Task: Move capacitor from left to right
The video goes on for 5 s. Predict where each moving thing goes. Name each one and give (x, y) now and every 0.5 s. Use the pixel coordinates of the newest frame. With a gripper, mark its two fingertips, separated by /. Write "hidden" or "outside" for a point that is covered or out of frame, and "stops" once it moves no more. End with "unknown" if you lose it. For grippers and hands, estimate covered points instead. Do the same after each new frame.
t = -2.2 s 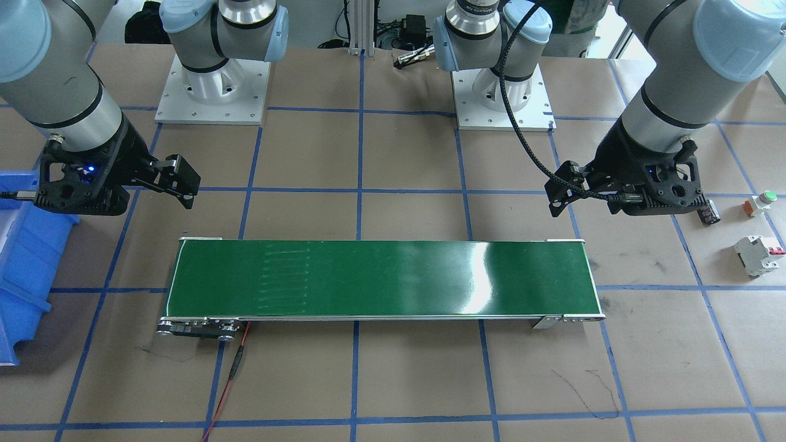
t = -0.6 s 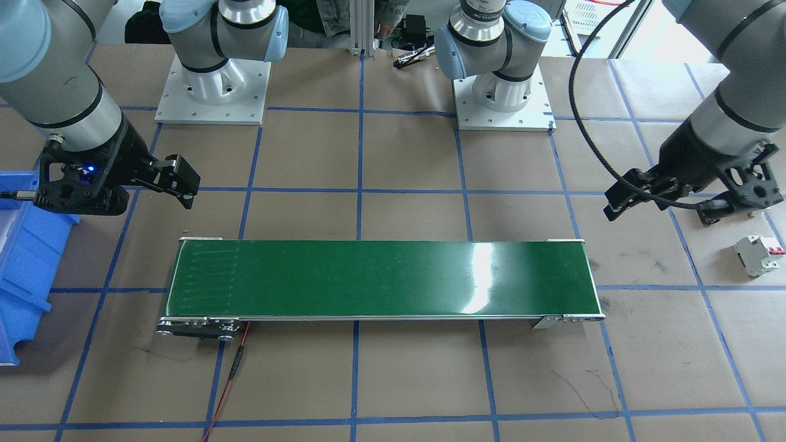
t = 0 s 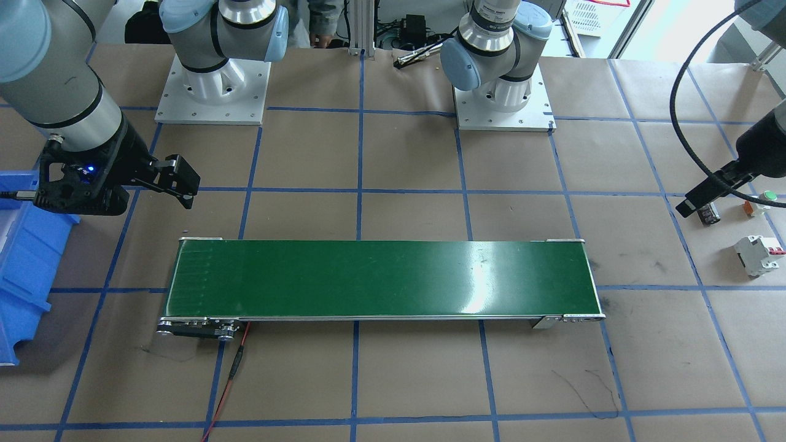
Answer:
robot's left gripper: (713, 194)/(679, 213) (729, 185)/(694, 204) (741, 185)/(698, 193) (749, 192)/(706, 195) (758, 206)/(717, 209) (744, 210)/(705, 213) (734, 211)/(696, 214) (728, 207)/(690, 208) (722, 206)/(685, 207) (718, 202)/(686, 203) (720, 201)/(689, 202)

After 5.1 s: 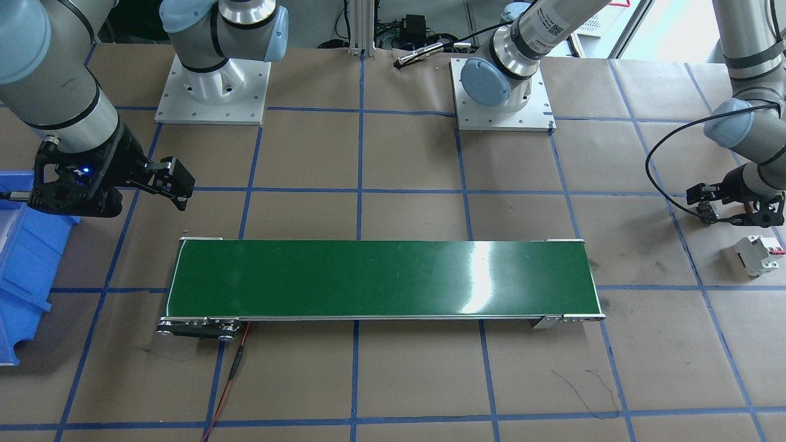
black capacitor: (707, 212) (707, 212) (707, 212) (707, 212) (707, 212) (707, 212) (711, 209) (724, 198) (720, 198) (682, 217) (642, 227)
robot's left gripper: (721, 201)/(689, 202) (723, 211)/(694, 212) (724, 223)/(696, 224) (725, 220)/(695, 221) (721, 218)/(695, 219) (713, 215)/(699, 215) (720, 209)/(705, 210) (749, 193)/(732, 196) (748, 204)/(729, 207) (710, 226)/(690, 229) (666, 235)/(647, 238)

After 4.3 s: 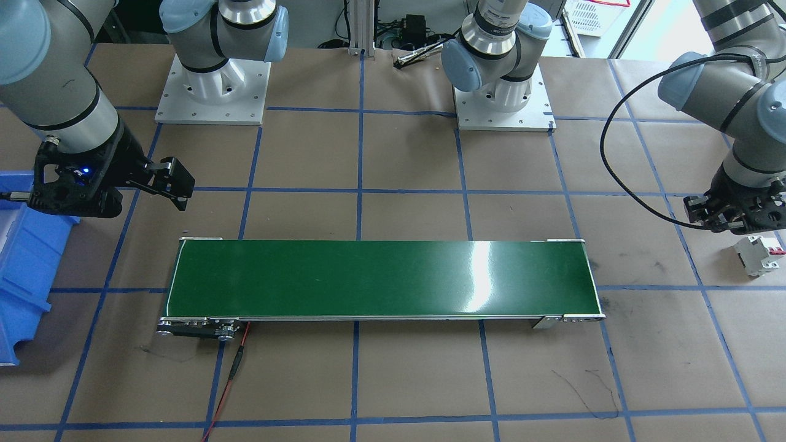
black capacitor: (696, 214) (657, 224) (617, 234) (593, 245) (573, 256) (555, 267) (553, 280) (540, 285) (518, 285) (496, 285) (476, 285)
robot's left gripper: (723, 221)/(703, 224) (684, 231)/(665, 234) (638, 245)/(619, 246) (599, 257)/(581, 256) (573, 267)/(556, 266) (573, 277)/(556, 276) (582, 295)/(552, 293) (602, 298)/(554, 294) (654, 311)/(596, 309) (664, 313)/(603, 310) (671, 307)/(609, 304)

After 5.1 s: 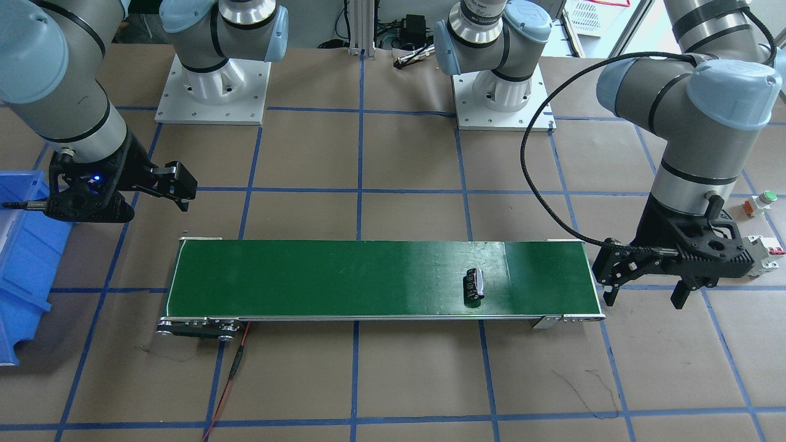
black capacitor: (474, 285) (454, 285) (433, 285) (413, 285) (393, 285) (373, 285) (353, 285) (331, 285) (310, 285) (288, 285) (265, 285)
robot's left gripper: (673, 306)/(610, 303) (657, 252)/(596, 249) (622, 199)/(568, 196) (614, 186)/(562, 185) (584, 182)/(530, 181) (598, 180)/(542, 182) (606, 179)/(549, 182) (599, 180)/(542, 182) stops
robot's right gripper: (184, 206)/(125, 205) (194, 224)/(138, 223) (214, 234)/(162, 236) (229, 239)/(180, 243) (241, 242)/(194, 246) (245, 244)/(200, 248) (249, 245)/(205, 249) (247, 248)/(203, 253) (242, 257)/(199, 261) (239, 262)/(195, 266) (241, 266)/(198, 270)

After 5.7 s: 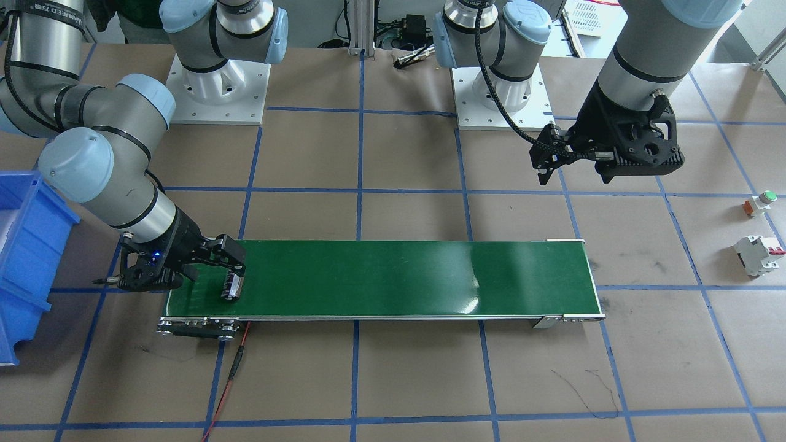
black capacitor: (232, 285) (214, 285) (205, 283) (175, 278) (89, 262) hidden hidden hidden hidden hidden hidden
robot's right gripper: (241, 272)/(198, 275) (239, 275)/(203, 278) (223, 276)/(206, 276) (200, 270)/(183, 270) (114, 251)/(93, 250) (12, 232)/outside outside outside outside (2, 261)/outside (0, 260)/outside

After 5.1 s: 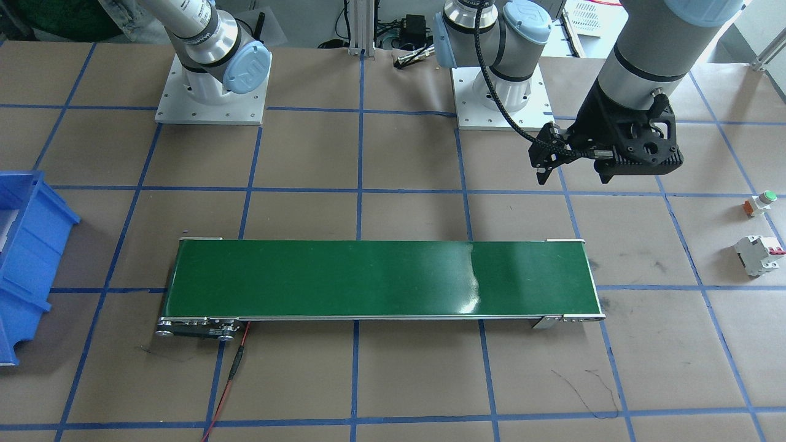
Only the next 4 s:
robot's right gripper: (1, 259)/outside outside outside (0, 173)/outside (89, 178)/(25, 178) (153, 176)/(89, 176) (209, 172)/(148, 171) (219, 171)/(159, 170) (220, 172)/(160, 171)

